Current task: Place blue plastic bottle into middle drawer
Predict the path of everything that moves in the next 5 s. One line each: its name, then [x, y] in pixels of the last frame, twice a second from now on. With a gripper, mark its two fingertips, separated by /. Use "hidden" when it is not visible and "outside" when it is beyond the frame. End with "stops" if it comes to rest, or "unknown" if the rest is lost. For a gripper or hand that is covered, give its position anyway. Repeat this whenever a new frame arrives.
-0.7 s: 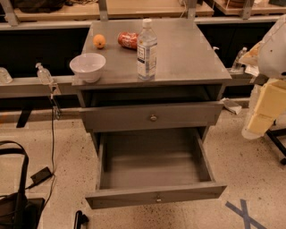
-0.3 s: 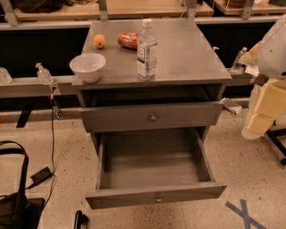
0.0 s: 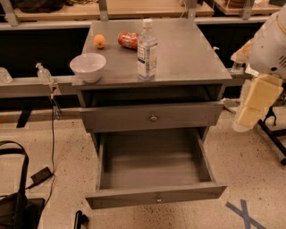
clear plastic bottle with blue-white label: [147, 52] [147, 52] [147, 52] [147, 52] [147, 52] [147, 51] [147, 50] [154, 47] [166, 43] [173, 51] [172, 70]
robot gripper with yellow fingers: [240, 128]/[232, 58] [207, 93]/[206, 32] [181, 66]/[189, 13] [160, 49]/[178, 7] [143, 47]/[172, 19] [139, 47]/[157, 28] [136, 46]/[141, 37] [145, 45]/[150, 36] [161, 43]/[165, 31] [168, 53]/[172, 38] [167, 73]/[172, 58]

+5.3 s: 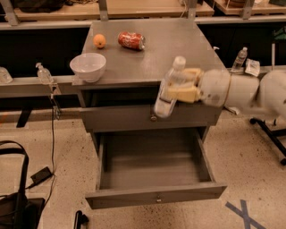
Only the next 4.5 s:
clear plastic bottle with blue-white label: [170, 89] [170, 123] [168, 134] [169, 143] [170, 149] [171, 154] [170, 157] [171, 159] stops
robot gripper with yellow fingers: [165, 92]/[171, 77] [165, 128]/[170, 113] [163, 138]/[168, 123] [163, 146]/[168, 132] [164, 152]/[169, 139] [165, 158]/[170, 145] [165, 161]/[169, 148] [166, 163]/[170, 150] [166, 165]/[174, 145] [174, 173]/[188, 136]

